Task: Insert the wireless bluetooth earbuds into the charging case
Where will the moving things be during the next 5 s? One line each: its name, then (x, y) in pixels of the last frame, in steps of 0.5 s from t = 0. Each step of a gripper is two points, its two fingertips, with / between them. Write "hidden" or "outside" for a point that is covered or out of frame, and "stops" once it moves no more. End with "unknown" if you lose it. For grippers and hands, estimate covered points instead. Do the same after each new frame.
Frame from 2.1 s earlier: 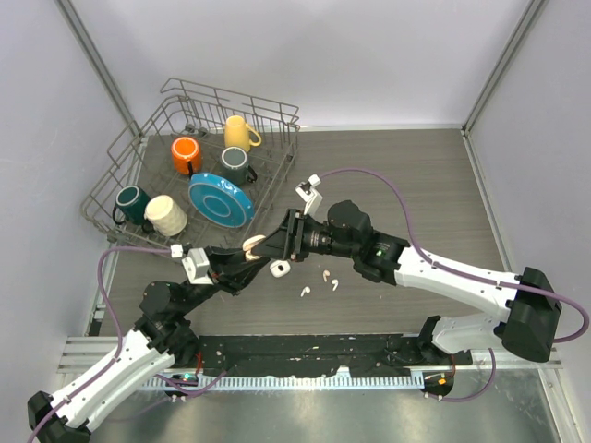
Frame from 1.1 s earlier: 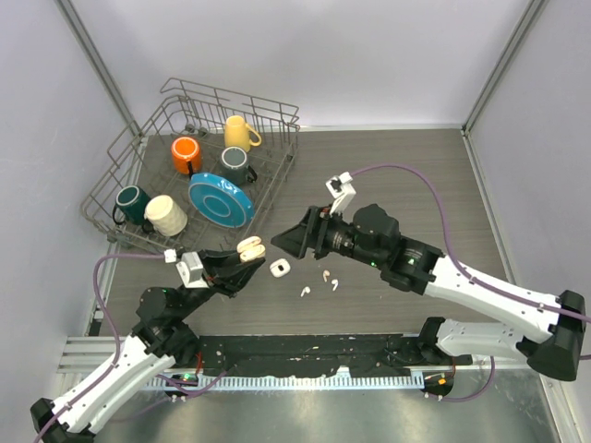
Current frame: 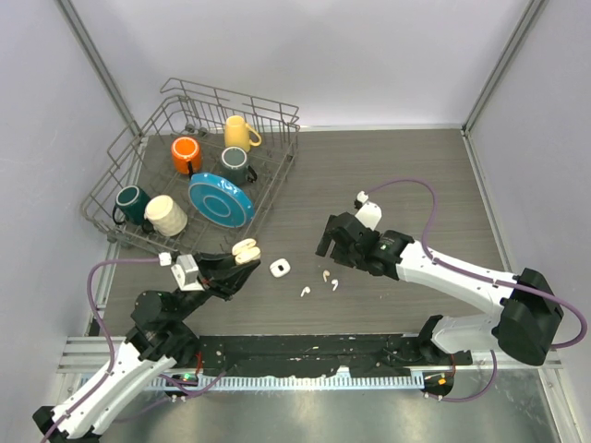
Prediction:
beige charging case: (246, 251) (231, 245) (235, 247) (239, 250) stops
robot's left gripper: (254, 251)/(258, 258) (240, 244)/(245, 251) (240, 255)/(245, 262) (247, 253)/(251, 260) stops
robot's right gripper: (321, 248)/(348, 257) (317, 241)/(342, 247) (326, 254)/(351, 257) (326, 259)/(350, 262) (320, 267)/(337, 269) (320, 267)/(333, 269) stops

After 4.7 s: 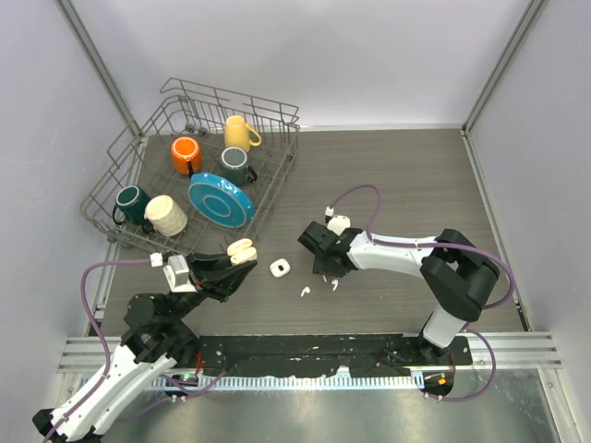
beige charging case: (242, 252) (242, 252) (242, 252) (242, 251) (245, 249) (247, 250) (251, 250) stops
robot's left gripper: (251, 252)/(255, 258) (251, 252)/(255, 258) (251, 252)/(255, 258) (251, 252)/(255, 258) (254, 250)/(258, 256) (256, 251)/(259, 257) (263, 252)/(267, 258) stops
robot's right gripper: (321, 270)/(331, 272) (321, 272)/(331, 273) (323, 272)/(330, 272) (324, 264)/(331, 264) (303, 244)/(309, 243) (290, 240)/(296, 239) (264, 246)/(270, 243) (252, 250)/(258, 246) (250, 248)/(256, 244) (247, 249)/(253, 246) (249, 254)/(255, 250)

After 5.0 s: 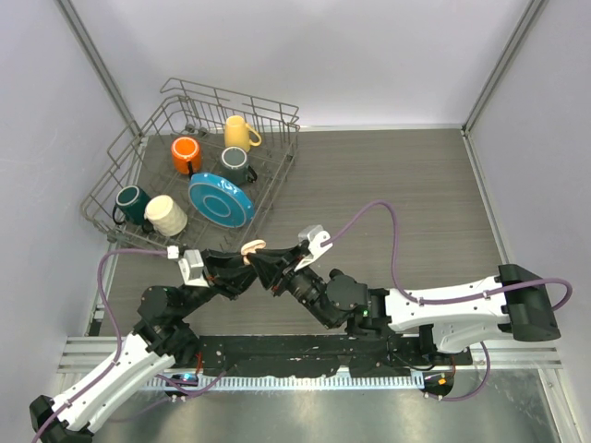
beige charging case: (254, 252) (254, 251) (253, 251) (253, 251) (253, 252) (260, 257) (269, 261) (271, 266) (278, 261) (300, 261) (313, 262)
robot's left gripper: (263, 253)/(266, 259) (263, 253)/(266, 259) (262, 253)/(266, 260) (262, 253)/(266, 260) (262, 254)/(266, 261) (268, 259)/(271, 266) (277, 266)/(279, 273) (278, 267)/(280, 274) (281, 265)/(284, 271) (300, 263)/(304, 267) (313, 268)/(318, 270)
robot's right gripper: (249, 254)/(255, 250) (248, 250)/(254, 246) (246, 251)/(255, 246) (240, 250)/(259, 240) (248, 243)/(269, 232) (285, 206)/(304, 208) (273, 233)/(290, 234) (273, 254)/(289, 253) (304, 245)/(320, 250) (353, 240)/(367, 250) (361, 242)/(376, 253)

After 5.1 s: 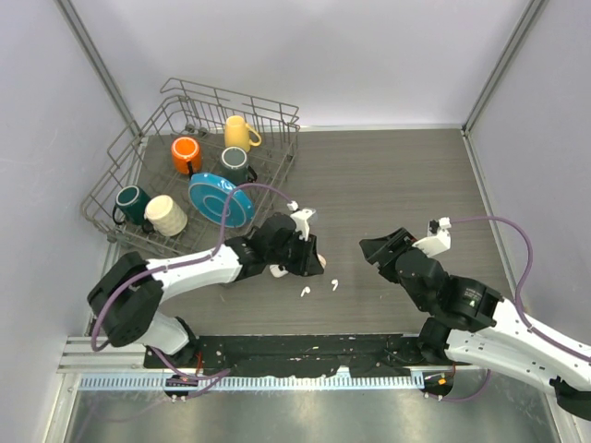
robot's left gripper: (317, 268)/(322, 270) (322, 272)/(327, 273) (327, 273)/(332, 275) (323, 270)/(331, 271) (321, 267)/(333, 269) (311, 261)/(325, 265) (304, 261)/(321, 266) (309, 261)/(325, 266) (312, 249)/(329, 255) (295, 221)/(316, 228) (265, 218)/(294, 226)
robot's right gripper: (362, 242)/(376, 253) (365, 242)/(379, 254) (368, 243)/(382, 254) (368, 243)/(382, 254) (369, 243)/(382, 254) (372, 242)/(385, 253) (373, 242)/(386, 253) (373, 242)/(386, 254) (373, 243)/(386, 254) (391, 242)/(408, 252) (358, 244)/(383, 244)

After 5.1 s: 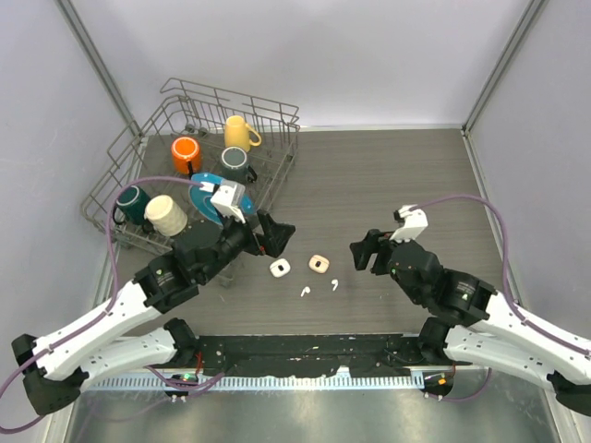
robot's left gripper: (263, 218)/(293, 226) (242, 218)/(269, 229) (242, 225)/(270, 237) (235, 227)/(263, 240) stops
robot's right gripper: (352, 245)/(377, 243) (319, 267)/(337, 247) (302, 296)/(303, 269) (288, 281)/(285, 256) (285, 280)/(281, 257) (282, 277)/(277, 255) (286, 281)/(282, 261) (288, 282)/(287, 261) (280, 276)/(283, 254) (278, 275)/(280, 255) (280, 274)/(283, 259)

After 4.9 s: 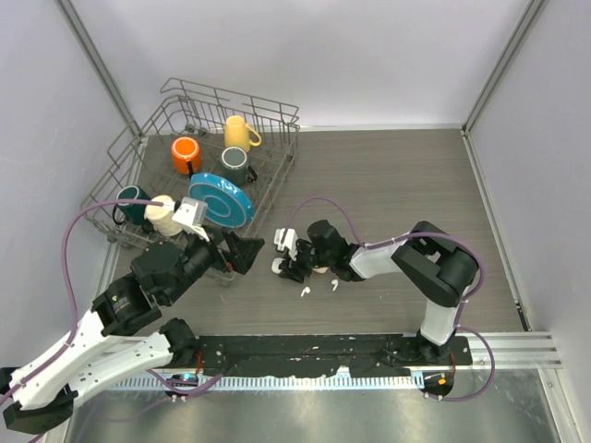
white charging case: (282, 267) (291, 266) (301, 266) (310, 265) (312, 264) (313, 262) (301, 259) (289, 256) (281, 255) stops
robot's left gripper: (234, 229)/(264, 239) (237, 232)/(262, 240) (269, 240)/(294, 250) (287, 251)/(306, 266) (303, 256)/(318, 270) (312, 263)/(319, 270) (313, 264)/(317, 267) (277, 251)/(281, 256) (283, 252)/(287, 259) stops
robot's right gripper: (280, 274)/(283, 259) (276, 266)/(281, 247) (294, 277)/(302, 257) (304, 273)/(314, 254) (305, 273)/(315, 253) (305, 274)/(315, 254) (303, 279)/(320, 248) (324, 235)/(352, 227) (296, 251)/(307, 260) (296, 243)/(294, 257) (282, 250)/(282, 264)

